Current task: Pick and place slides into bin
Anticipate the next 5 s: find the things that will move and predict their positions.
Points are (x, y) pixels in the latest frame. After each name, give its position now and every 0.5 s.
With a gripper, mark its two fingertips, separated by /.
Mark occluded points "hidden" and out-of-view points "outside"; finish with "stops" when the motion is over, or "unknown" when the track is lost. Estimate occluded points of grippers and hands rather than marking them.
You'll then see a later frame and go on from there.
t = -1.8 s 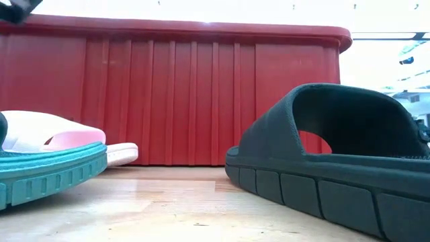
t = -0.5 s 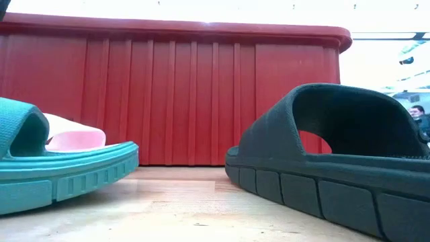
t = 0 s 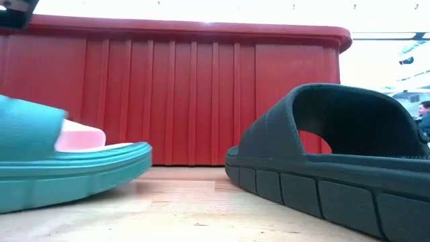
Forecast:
teal slide: (59, 160) (66, 153) (69, 148) (84, 50) hidden hidden hidden hidden hidden hidden hidden
left gripper: outside (13, 118)/(23, 111) (42, 114)/(51, 109) (37, 20)/(46, 15) outside (197, 51)/(203, 49) (220, 75)/(227, 72) (233, 101)/(240, 98) (235, 101)/(244, 98) (230, 95)/(252, 92) (226, 59)/(244, 57)
right gripper: outside outside outside outside outside outside (273, 11)/(271, 6) (279, 19)/(276, 13) (280, 21)/(277, 15) (280, 21)/(277, 15) (288, 20)/(285, 14)

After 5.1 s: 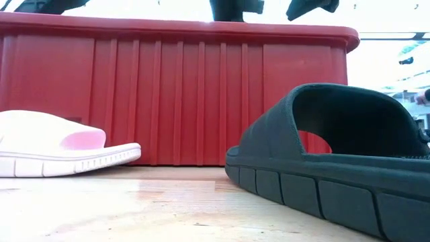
pale pink slide: (58, 146) (58, 146) (58, 146) (58, 146) (58, 146) (58, 146) (58, 146) (58, 146) (57, 144) (54, 140) (75, 120)
left gripper: (225, 50)/(242, 48) (208, 30)/(217, 29) outside outside outside outside outside outside outside outside (64, 128)/(69, 120)
right gripper: (290, 20)/(287, 13) (344, 9)/(342, 5) (360, 39)/(360, 29) (358, 36)/(359, 24) (357, 32)/(358, 19) (354, 31)/(355, 18) (351, 30)/(352, 18) stops

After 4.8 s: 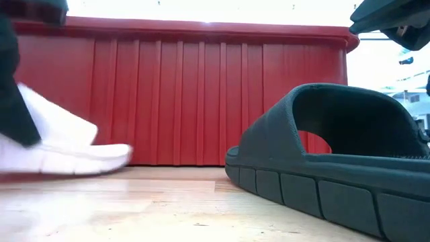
pale pink slide: (52, 138) (108, 93) (165, 47) hidden hidden hidden hidden hidden hidden hidden hidden
left gripper: (32, 145)/(38, 136) (111, 101)/(117, 95) (189, 57)/(196, 53) (228, 61)/(235, 58) (218, 108)/(225, 105) (208, 108)/(223, 105) (198, 104)/(225, 101) (168, 71)/(189, 69) (161, 66)/(175, 65) stops
right gripper: (350, 30)/(351, 18) (347, 30)/(349, 18) (345, 29)/(346, 18) (343, 29)/(344, 18) (343, 29)/(344, 18) (343, 29)/(344, 18) (347, 29)/(351, 13) (353, 77)/(359, 63) (363, 76)/(363, 65) (348, 80)/(352, 68) (306, 45)/(302, 37)

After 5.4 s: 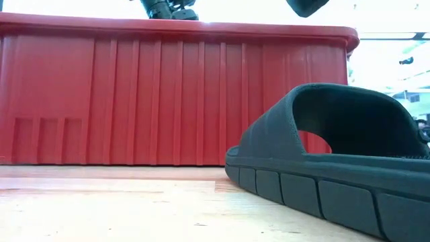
black slide: (337, 160) (337, 160) (318, 160) (299, 160) (283, 155) hidden (220, 7) hidden hidden hidden hidden
left gripper: (165, 66)/(177, 65) (165, 66)/(177, 65) (165, 66)/(177, 65) (165, 66)/(177, 65) (164, 65)/(177, 64) (163, 32)/(175, 29) outside outside outside outside outside
right gripper: outside (361, 66)/(349, 57) (339, 93)/(321, 75) (316, 121)/(292, 92) (287, 123)/(270, 100) outside outside outside outside outside outside

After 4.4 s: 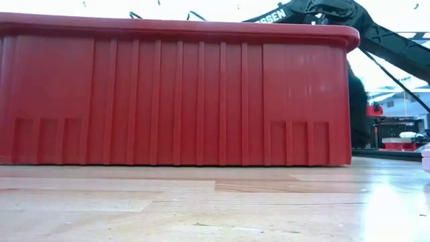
red plastic bin: (175, 91) (181, 90) (186, 88) (194, 86) (211, 83) stops

